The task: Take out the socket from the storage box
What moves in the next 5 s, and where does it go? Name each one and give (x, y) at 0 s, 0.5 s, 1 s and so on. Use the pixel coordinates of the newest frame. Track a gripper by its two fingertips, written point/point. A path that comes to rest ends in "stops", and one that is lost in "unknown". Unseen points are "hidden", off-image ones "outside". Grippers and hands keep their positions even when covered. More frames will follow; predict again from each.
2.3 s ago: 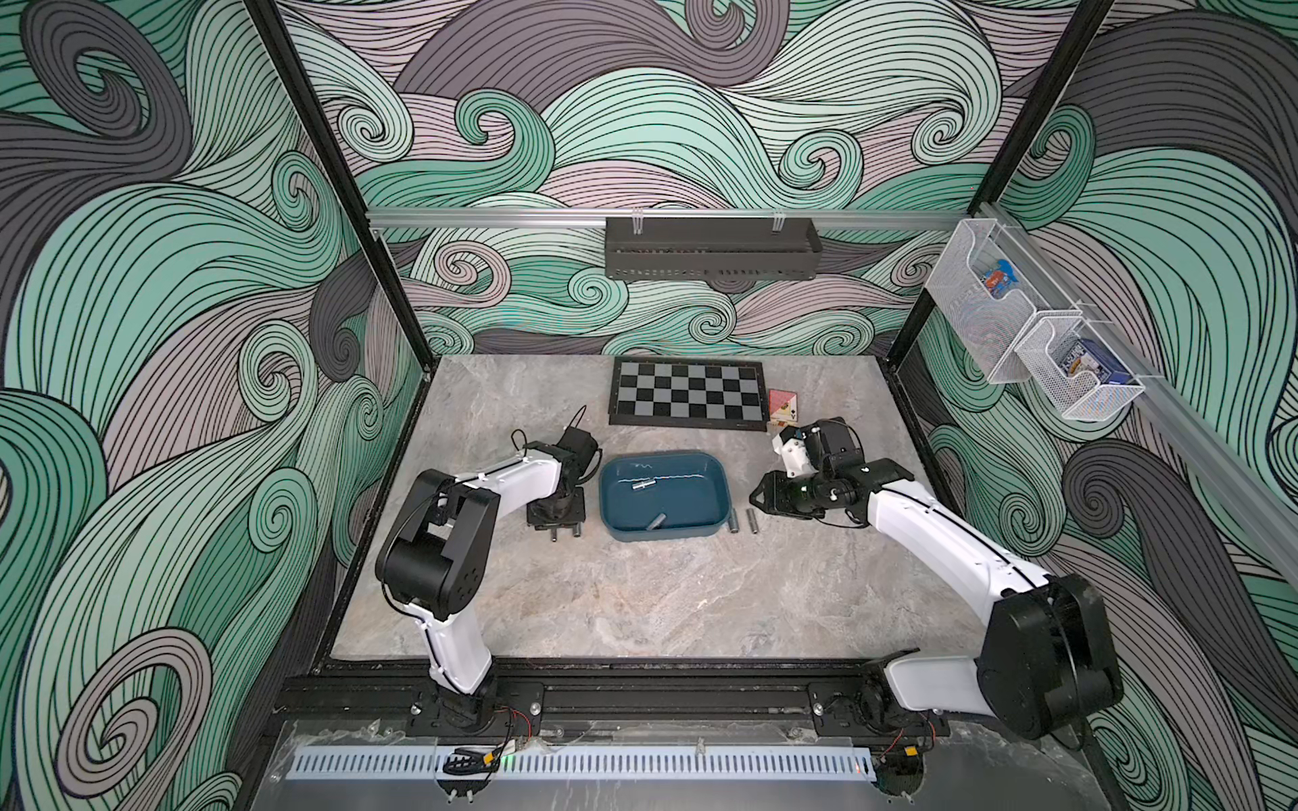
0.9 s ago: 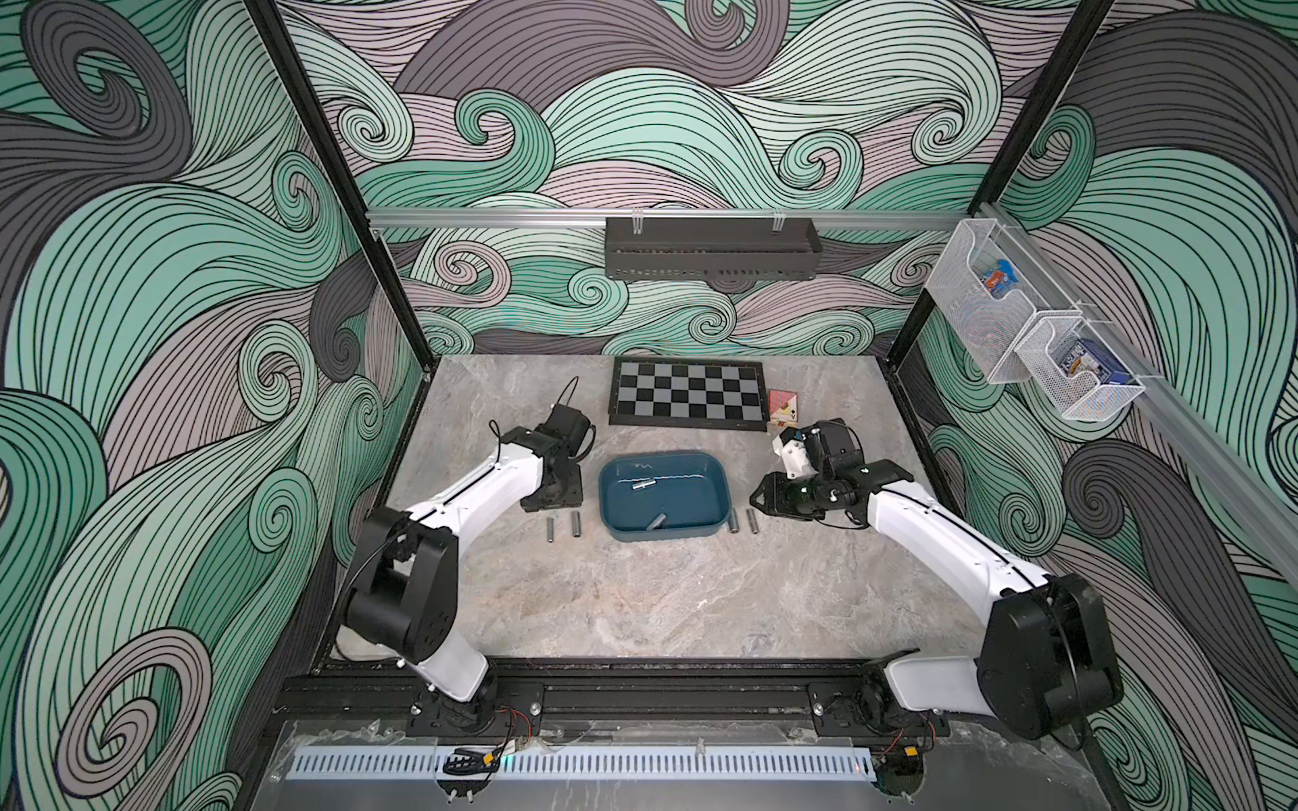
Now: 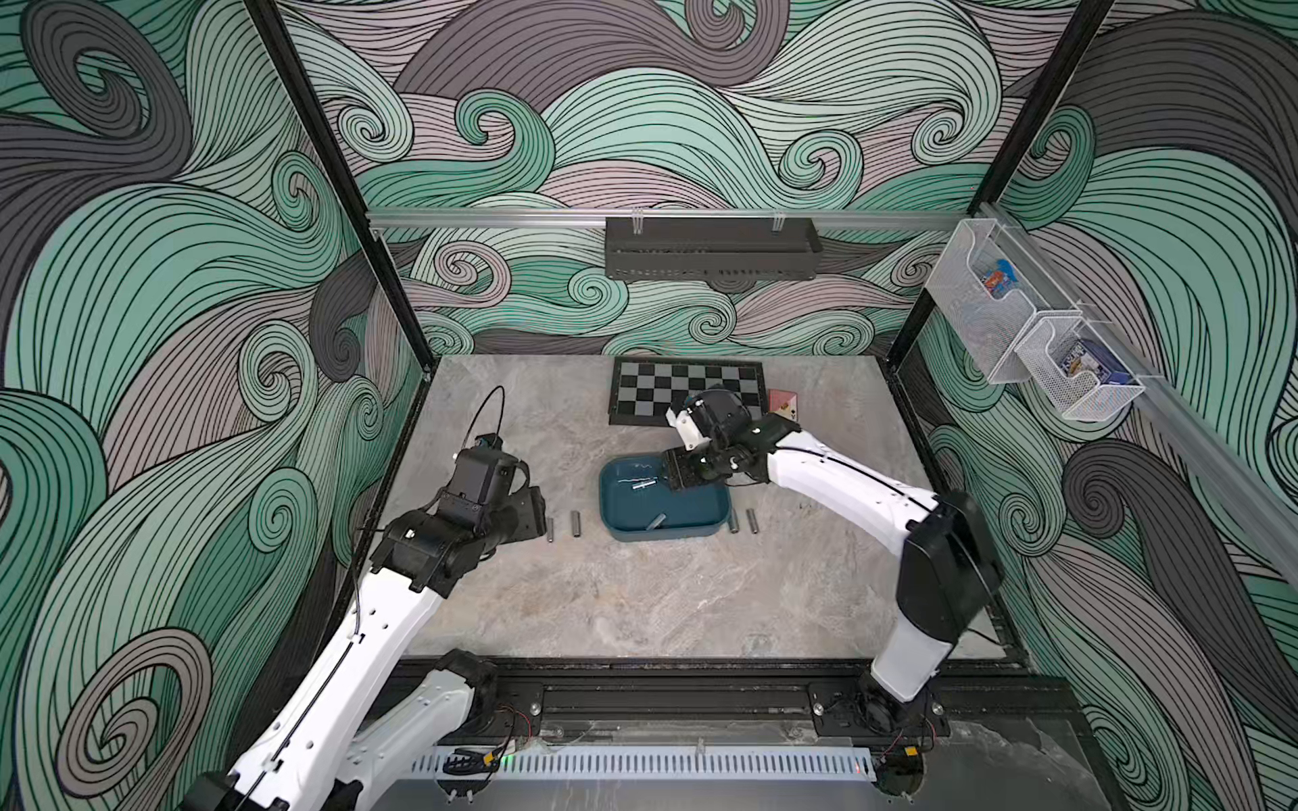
right gripper: (663, 476)/(671, 489) (642, 489)/(655, 493) (638, 490)/(653, 489) (637, 489)/(652, 486) (639, 491)/(650, 488) (643, 492)/(651, 490) (660, 478)/(668, 476) (743, 472)/(752, 474) (800, 498)/(807, 503) (786, 520)/(792, 526) (775, 519)/(781, 525)

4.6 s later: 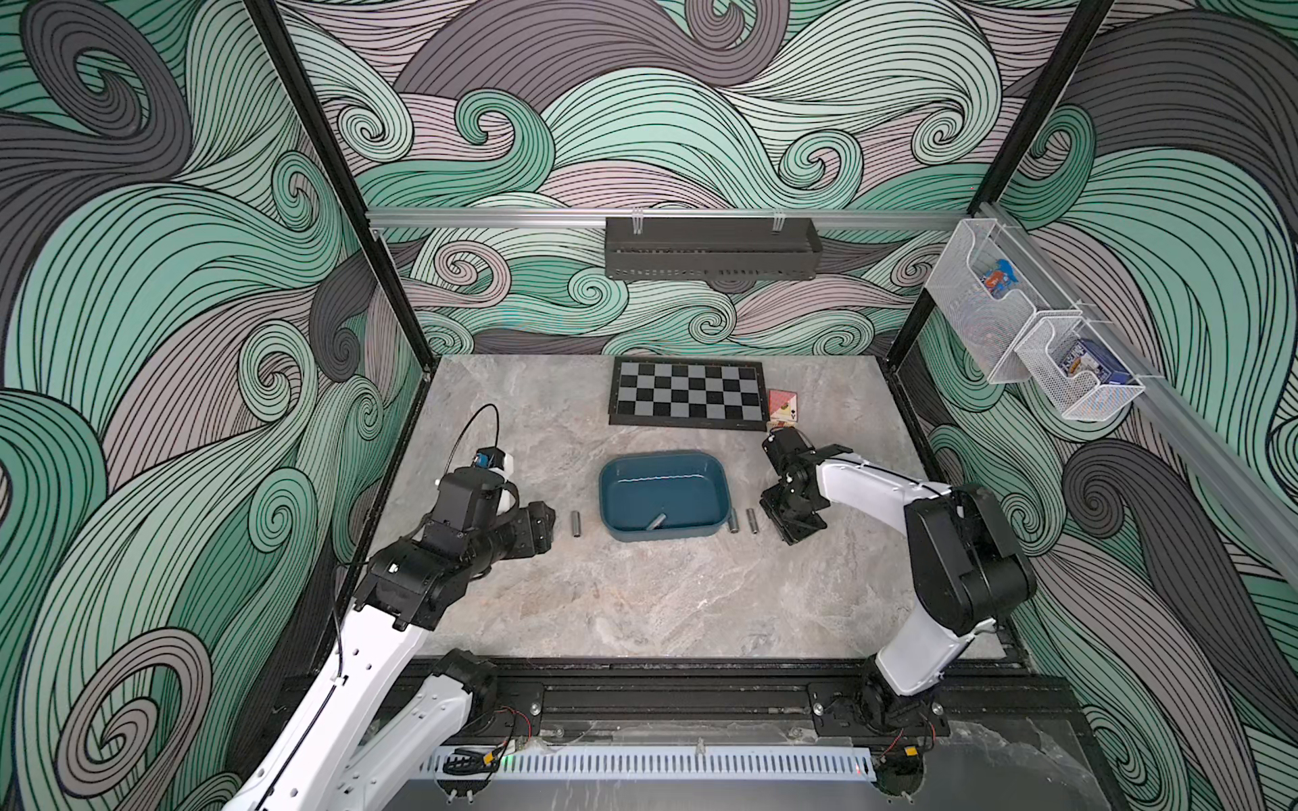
left gripper: (552, 521)/(550, 541) (552, 521)/(550, 541) (553, 523)/(550, 543) (555, 523)/(551, 543) (556, 523)/(552, 543) (557, 523)/(553, 545) (559, 525)/(555, 547) (587, 508)/(584, 527) (598, 504)/(595, 523) (598, 510)/(594, 529) (594, 514)/(590, 532)
right gripper: (779, 523)/(785, 529) (774, 518)/(780, 524) (768, 515)/(776, 523) (760, 510)/(772, 523) (759, 507)/(771, 523) (759, 507)/(771, 523) (760, 494)/(774, 510) (752, 462)/(762, 475) (736, 465)/(747, 474) (721, 486)/(735, 491) (719, 490)/(730, 492)

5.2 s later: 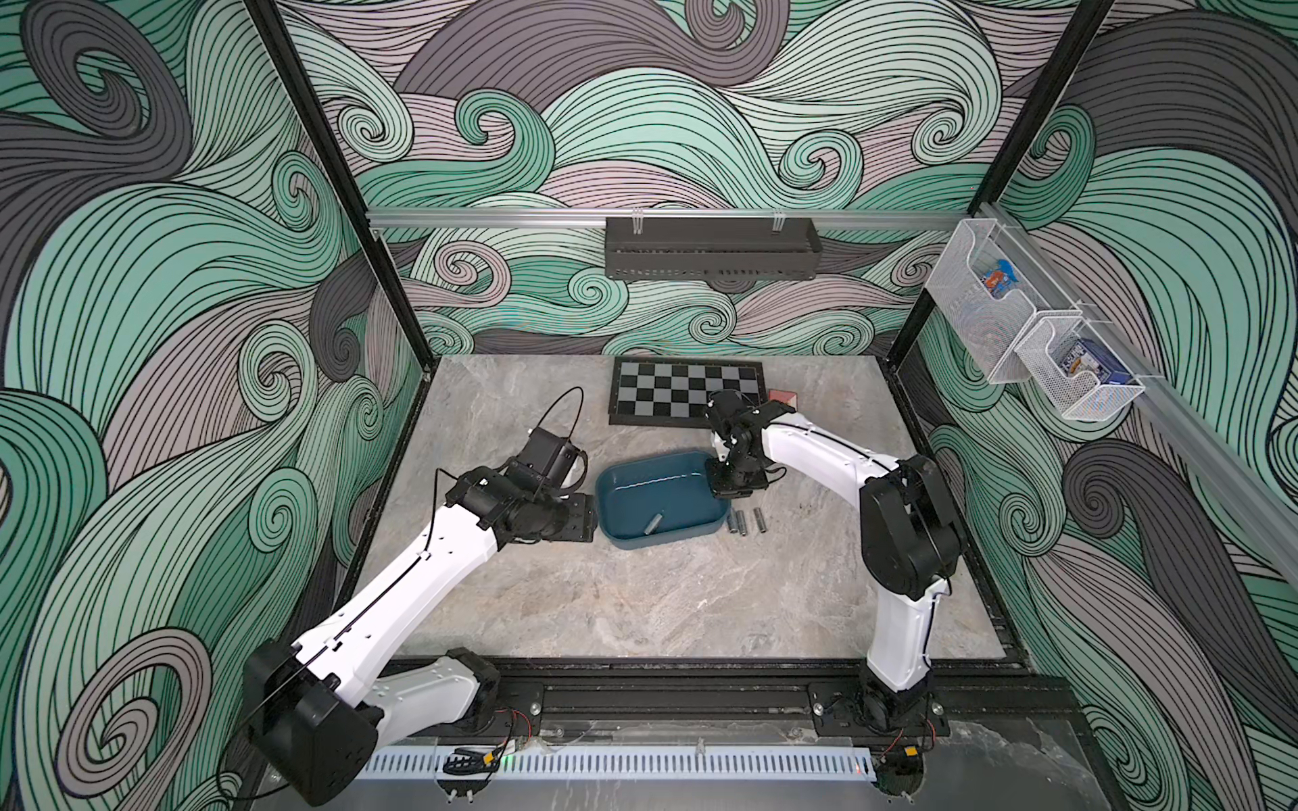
slim metal socket: (653, 523) (610, 501) (614, 499) (613, 500) (612, 501) (609, 502) (609, 504) (611, 505) (616, 507) (612, 489) (542, 509)
left gripper: (592, 515)/(588, 533) (588, 517)/(584, 535) (586, 519)/(582, 537) (589, 513)/(585, 531) (597, 500)/(601, 513) (604, 494)/(621, 500) (605, 501)/(621, 507) (607, 503)/(621, 508) (612, 503)/(621, 505) (608, 485)/(617, 487) (538, 505)/(548, 505)
right gripper: (720, 489)/(728, 491) (716, 485)/(724, 487) (715, 485)/(723, 487) (713, 485)/(725, 487) (718, 471)/(732, 477) (738, 451)/(748, 464) (743, 453)/(753, 467) (738, 454)/(748, 469) stops

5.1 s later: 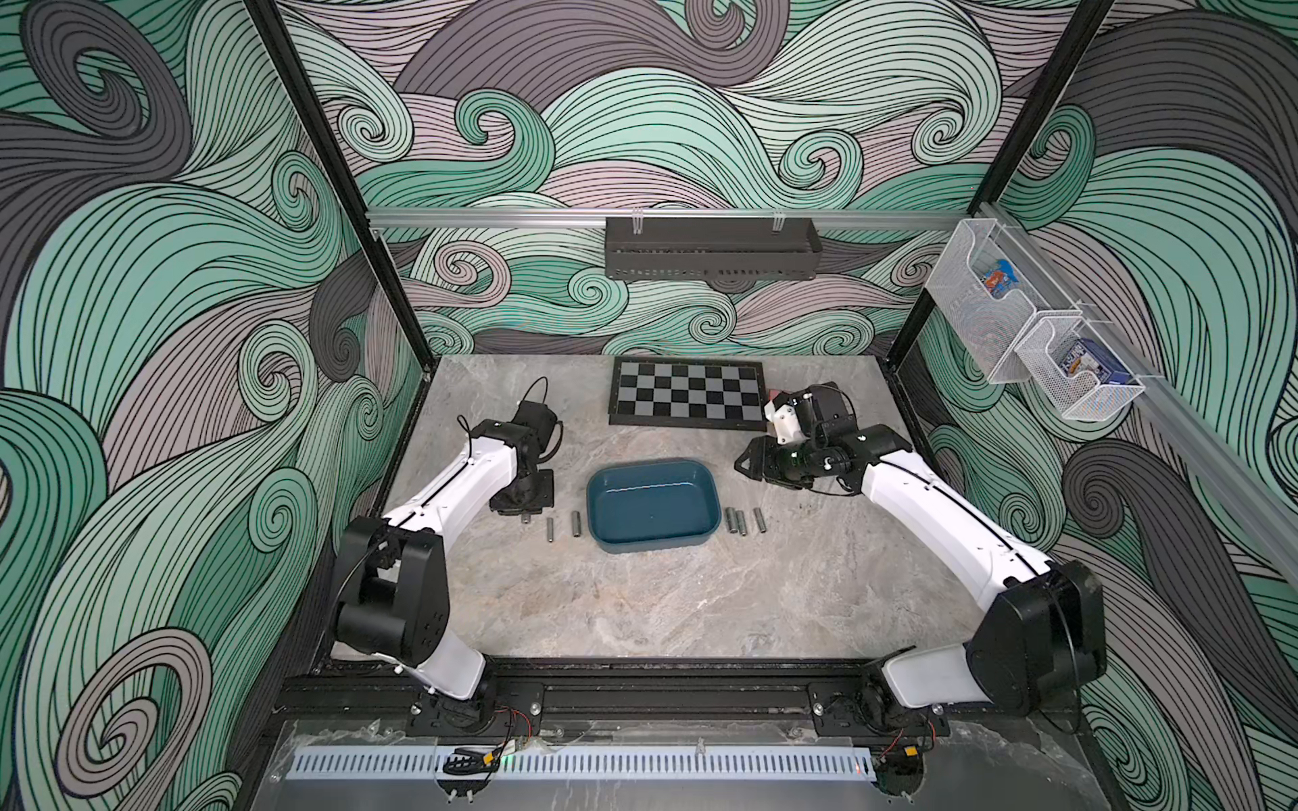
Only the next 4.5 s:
left gripper: (521, 511)/(531, 511) (521, 524)/(531, 524) (519, 525)/(531, 525) (515, 523)/(533, 523) (522, 479)/(537, 495) (522, 448)/(540, 465) (511, 469)/(536, 467) (509, 456)/(535, 452) stops
right gripper: (734, 464)/(746, 476) (734, 466)/(746, 478) (734, 466)/(746, 478) (734, 468)/(746, 481) (742, 461)/(752, 479) (780, 477)/(782, 504) (814, 491)/(809, 524) (801, 448)/(799, 487) (794, 455)/(796, 492) (789, 460)/(793, 497)

